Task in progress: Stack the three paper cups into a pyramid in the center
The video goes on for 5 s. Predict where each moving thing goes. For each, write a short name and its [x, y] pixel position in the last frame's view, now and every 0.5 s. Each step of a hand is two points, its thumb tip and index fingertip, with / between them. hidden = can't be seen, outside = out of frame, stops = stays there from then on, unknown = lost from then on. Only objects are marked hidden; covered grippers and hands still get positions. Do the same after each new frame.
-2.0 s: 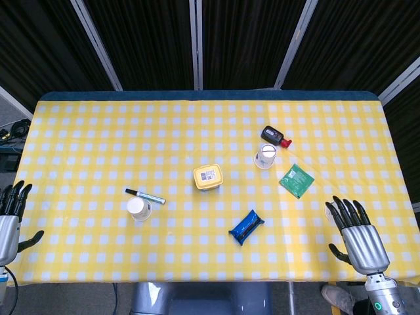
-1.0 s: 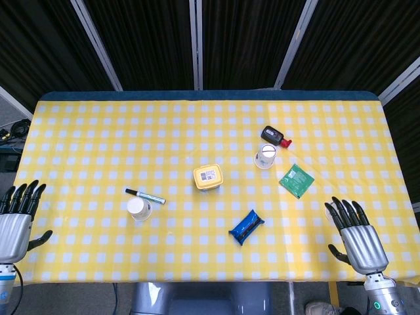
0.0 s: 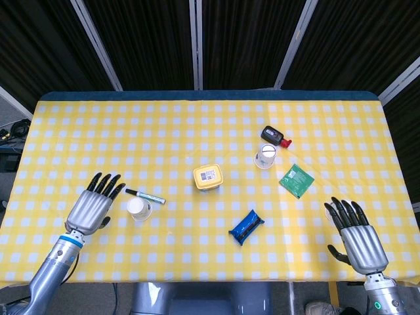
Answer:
white paper cup: [139, 209] [139, 209] [140, 209] [156, 209] [183, 211] [204, 214] [197, 214] [191, 217] stops
left robot hand: [109, 218]/[124, 184] [123, 216]/[136, 189] [130, 216]/[142, 192] [144, 216]/[157, 192] [171, 216]/[186, 194] [195, 218]/[210, 197] [191, 219]/[206, 197] [184, 221]/[200, 196] [173, 221]/[192, 185] [123, 222]/[133, 181] [89, 227]/[93, 186]
right robot hand: [329, 246]/[325, 203] [330, 245]/[327, 203] [331, 245]/[327, 202] [332, 244]/[329, 201] [336, 241]/[336, 198] [339, 239]/[341, 195] [337, 240]/[339, 196] [337, 241]/[338, 197] [337, 241]/[338, 197] [339, 247]/[336, 203] [342, 236]/[341, 198]

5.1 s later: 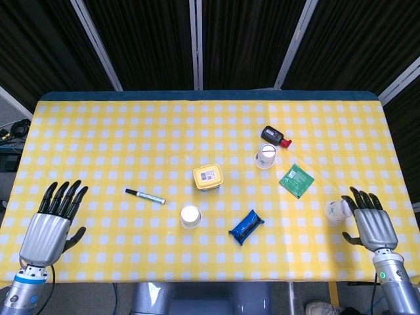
white paper cup: [338, 211] [338, 211] [337, 210] [312, 208] [271, 204] [233, 213] [219, 217] [217, 218] [215, 219] [213, 218] [211, 217]
left robot hand: [84, 228]/[87, 187] [82, 229]/[84, 188] [81, 228]/[82, 187] [77, 226]/[77, 184] [73, 224]/[71, 182] [72, 225]/[70, 182] [73, 225]/[72, 183] stops
right robot hand: [343, 233]/[343, 196] [348, 219]/[347, 194] [347, 218]/[346, 196] [322, 216]/[320, 195] [285, 213]/[278, 191] [246, 221]/[239, 199] [232, 224]/[224, 203] [229, 224]/[221, 204] [227, 225]/[219, 205] [224, 224]/[216, 205] [225, 222]/[216, 198]

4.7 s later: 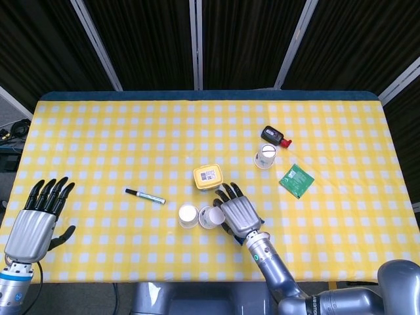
paper cup with black line: [265, 157] [265, 157] [265, 157] [265, 157] [265, 157] [265, 157] [262, 156] [249, 154] [225, 180] [207, 204] [199, 213]
left robot hand: [74, 226]/[74, 183] [74, 226]/[74, 183] [73, 224]/[72, 181] [70, 220]/[68, 176] [70, 216]/[68, 172] [72, 215]/[71, 172] [71, 215]/[70, 171] [72, 215]/[71, 171] [75, 218]/[76, 175] [78, 220]/[79, 177] [78, 219]/[80, 177]
right robot hand: [222, 224]/[215, 204] [227, 221]/[217, 194] [246, 202]/[237, 172] [263, 180]/[257, 150] [272, 164]/[269, 136] [270, 161]/[266, 139] [266, 160]/[263, 140] [255, 160]/[249, 140] [234, 189]/[225, 167] [216, 212]/[204, 190] [208, 220]/[196, 199]

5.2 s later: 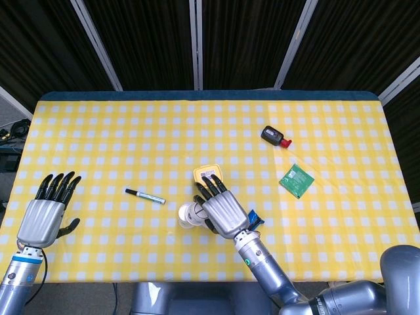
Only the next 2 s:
left robot hand: [79, 219]/[81, 177] [78, 219]/[80, 176] [77, 218]/[79, 176] [74, 218]/[74, 175] [72, 219]/[70, 176]
right robot hand: [207, 220]/[195, 199] [210, 219]/[197, 196] [212, 219]/[197, 192] [242, 213]/[229, 179] [303, 213]/[298, 173]

